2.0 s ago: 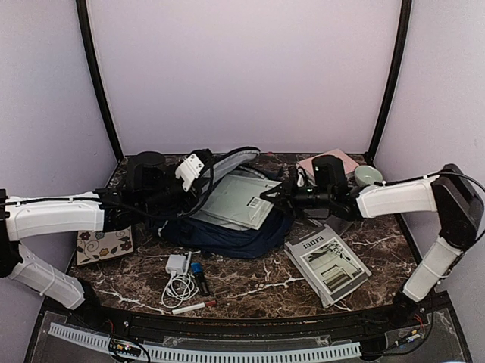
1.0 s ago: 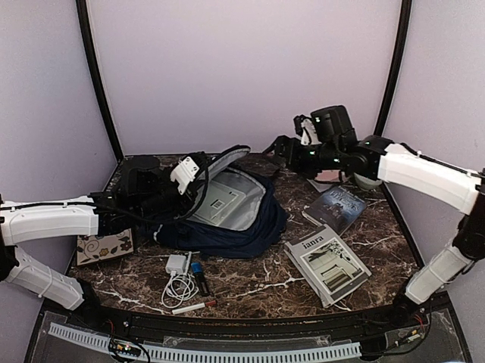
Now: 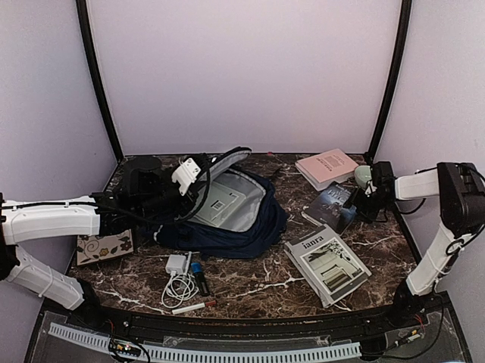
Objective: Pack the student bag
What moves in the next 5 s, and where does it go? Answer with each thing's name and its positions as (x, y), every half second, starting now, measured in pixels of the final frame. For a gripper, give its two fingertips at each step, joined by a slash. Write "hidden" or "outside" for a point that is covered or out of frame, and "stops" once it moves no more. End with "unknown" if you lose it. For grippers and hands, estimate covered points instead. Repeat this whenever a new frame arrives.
navy backpack: (214, 208) (214, 208) (214, 208) (209, 206) (207, 213) (207, 214) (208, 214) (207, 214) (205, 214) (200, 214) (196, 215)
dark blue Wuthering Heights book: (331, 208) (298, 206) (297, 206) (293, 208) (290, 209) (290, 209) (289, 209) (288, 208) (285, 206) (278, 203) (280, 215)
grey ianra magazine: (327, 264) (315, 269) stops
left gripper: (198, 193)/(196, 197) (199, 194)/(197, 197) (199, 194)/(197, 197) (191, 187)/(189, 191) (216, 194)/(214, 197) (241, 193)/(236, 199) (266, 192)/(259, 200) (280, 191)/(272, 201) (274, 191)/(267, 201) (270, 192)/(264, 201) (270, 196)/(261, 204)
right gripper: (345, 205)/(358, 218) (307, 205)/(319, 213) (315, 184)/(329, 193) (308, 185)/(323, 194) (301, 191)/(316, 200) (300, 196)/(315, 205) (299, 200)/(313, 210) (297, 202)/(311, 212) (293, 196)/(307, 206) (287, 188)/(301, 200) (291, 198)/(306, 211)

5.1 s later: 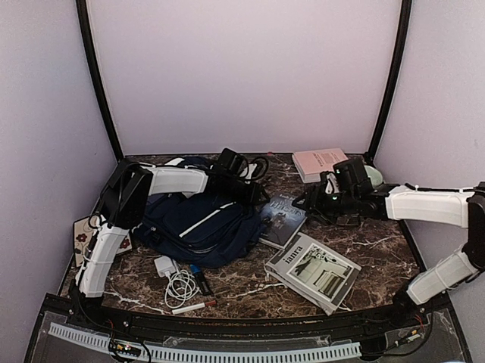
navy backpack: (196, 216) (196, 216) (195, 216) (194, 214) (195, 213) (195, 212) (197, 211) (199, 207) (201, 202) (203, 200) (204, 198)
dark blue Wuthering Heights book: (281, 220) (283, 220) (280, 213) (300, 201) (314, 197) (316, 203) (316, 206) (316, 207) (316, 208) (313, 205) (305, 198)
left gripper: (270, 198)/(260, 206) (270, 198)/(260, 206) (271, 198)/(261, 206) (251, 201)/(233, 210) (223, 248)/(200, 256) (213, 250)/(190, 256) (199, 255)/(178, 261) (206, 246)/(186, 252) (210, 234)/(204, 237) (212, 220)/(209, 223) (213, 202)/(210, 205)
right gripper: (293, 203)/(308, 216) (305, 209)/(320, 222) (294, 192)/(303, 201) (315, 179)/(321, 184) (330, 174)/(334, 179) (331, 179)/(335, 184) (330, 182)/(334, 186) (330, 183)/(334, 188) (331, 184)/(335, 189) (330, 181)/(334, 186) (324, 175)/(328, 181)

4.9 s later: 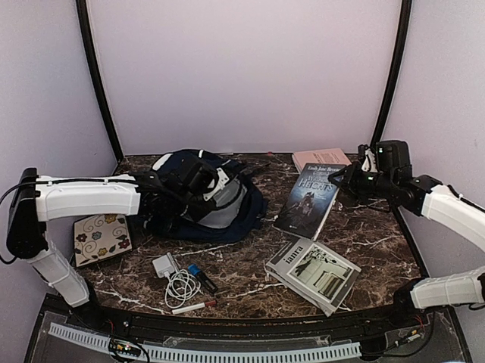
dark blue Wuthering Heights book: (310, 200) (269, 181) (244, 181) (231, 197) (231, 203) (231, 203) (231, 203) (224, 201) (213, 199) (205, 198) (206, 198)
left gripper: (214, 206)/(211, 209) (215, 186)/(212, 189) (215, 179)/(212, 182) (209, 174)/(206, 178) (210, 179)/(207, 182) stops
right gripper: (328, 177)/(332, 182) (288, 169)/(292, 176) (256, 185)/(261, 192) (245, 203)/(250, 214) (257, 201)/(259, 213) (257, 197)/(259, 206) (254, 197)/(256, 207) (246, 199)/(248, 208) (232, 196)/(236, 205) (240, 191)/(244, 200) (298, 195)/(303, 202)

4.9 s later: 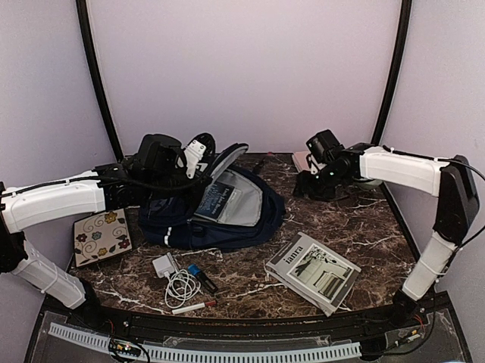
grey ianra magazine: (313, 272) (313, 272) (311, 275) (297, 270) (319, 248) (311, 205) (269, 192) (230, 194) (227, 197) (229, 198) (228, 207)
right gripper: (296, 189)/(300, 197) (321, 242)/(332, 246) (322, 263)/(335, 265) (315, 261)/(320, 262) (339, 237)/(344, 240) (336, 201)/(340, 205) (288, 190)/(293, 196) (241, 189)/(246, 197) (240, 191)/(250, 200) (246, 184)/(257, 187) (258, 193)/(264, 196)

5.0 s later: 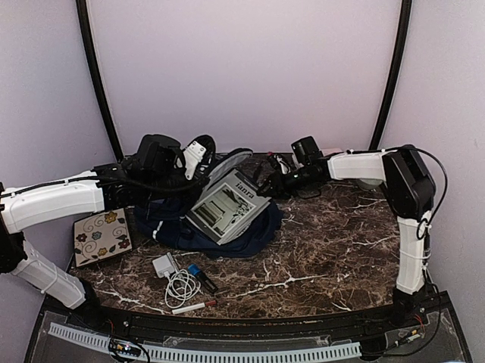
grey ianra magazine: (228, 206) (230, 212) (240, 211) (233, 206) (225, 201) (203, 198) (203, 202) stops
left gripper: (208, 180)/(205, 184) (206, 183)/(204, 186) (206, 182)/(203, 186) (207, 184)/(204, 188) (208, 187)/(205, 190) (210, 189)/(208, 193) (209, 187)/(207, 191) (208, 185)/(206, 189) (208, 185)/(206, 189) (213, 189)/(211, 193) (215, 190)/(213, 194)
right gripper: (258, 192)/(264, 195) (261, 211)/(267, 215) (267, 223)/(278, 227) (255, 211)/(265, 218) (242, 200)/(251, 209) (216, 196)/(226, 210) (225, 186)/(244, 203) (246, 183)/(249, 200) (289, 159)/(293, 172) (290, 171)/(295, 182) (291, 175)/(297, 186)

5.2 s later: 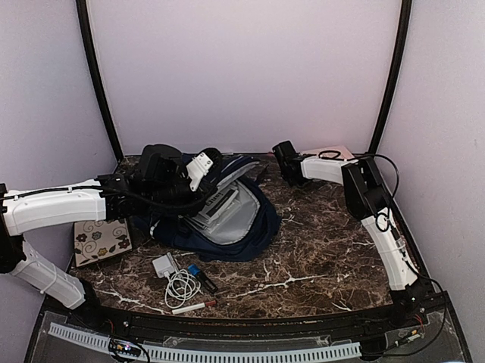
navy backpack: (207, 209) (207, 209) (207, 209) (207, 208) (206, 208) (206, 208) (198, 206) (194, 204) (195, 204) (193, 204) (190, 203)
pale grey notebook with barcode: (210, 209) (210, 209) (210, 209) (210, 209) (210, 209) (209, 209) (203, 206) (199, 203) stops
grey ianra magazine: (205, 202) (205, 202) (205, 202) (205, 202) (205, 202) (204, 202) (197, 199) (192, 197) stops
pink book: (327, 163) (321, 166) (308, 176) (310, 191) (313, 206) (314, 220) (298, 215) (291, 216) (296, 226) (286, 219) (274, 210)
left gripper: (215, 190)/(213, 194) (215, 190)/(213, 193) (215, 189)/(213, 193) (214, 188)/(212, 192) (214, 187)/(211, 191) (212, 186)/(210, 190) (206, 188)/(203, 191) (202, 188)/(199, 192) stops
right gripper: (293, 174)/(298, 185) (291, 177)/(295, 189) (288, 181)/(292, 194) (302, 190)/(310, 201) (317, 199)/(329, 209) (329, 208)/(345, 217) (319, 207)/(334, 217) (314, 210)/(329, 221) (313, 224)/(333, 237) (301, 216)/(323, 233) (290, 206)/(312, 225)

